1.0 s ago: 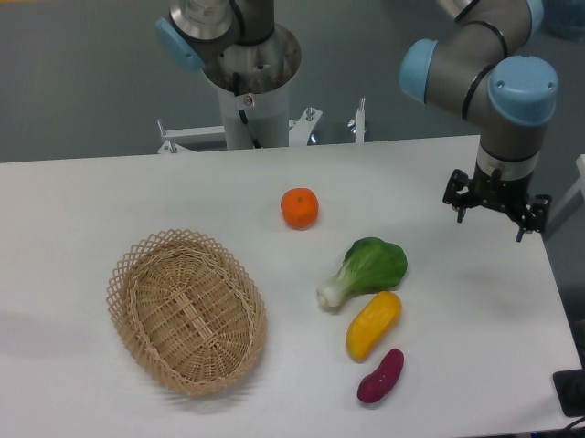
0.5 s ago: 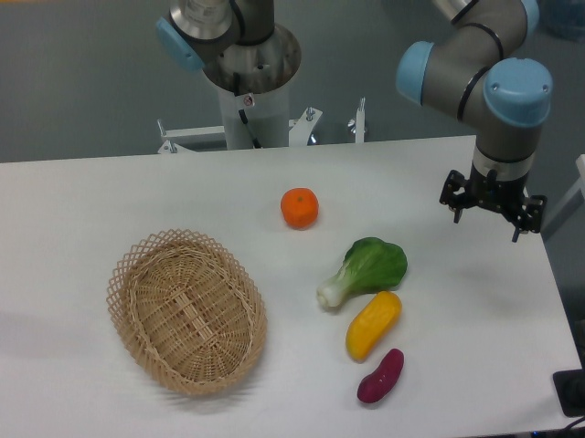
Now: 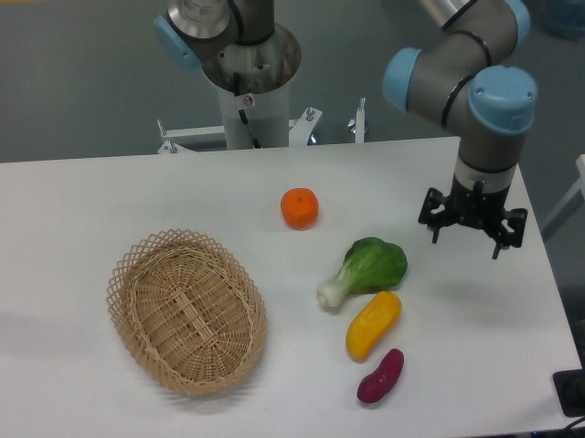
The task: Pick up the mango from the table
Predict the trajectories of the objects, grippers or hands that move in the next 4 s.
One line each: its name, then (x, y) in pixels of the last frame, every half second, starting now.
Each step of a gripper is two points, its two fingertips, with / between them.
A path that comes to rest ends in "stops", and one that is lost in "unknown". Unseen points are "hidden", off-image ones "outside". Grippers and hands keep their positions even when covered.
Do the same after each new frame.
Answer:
yellow mango: (373, 325) (373, 325) (373, 325) (373, 325) (373, 325) (372, 330) (390, 329) (443, 299) (488, 264)
gripper: (494, 252)/(440, 237) (453, 291)/(398, 283) (400, 315)/(350, 307) (394, 324)/(344, 316) (397, 327)/(348, 319) (386, 326)/(360, 322) (398, 327)/(374, 324) (454, 295)/(428, 290) (505, 263)/(478, 256)

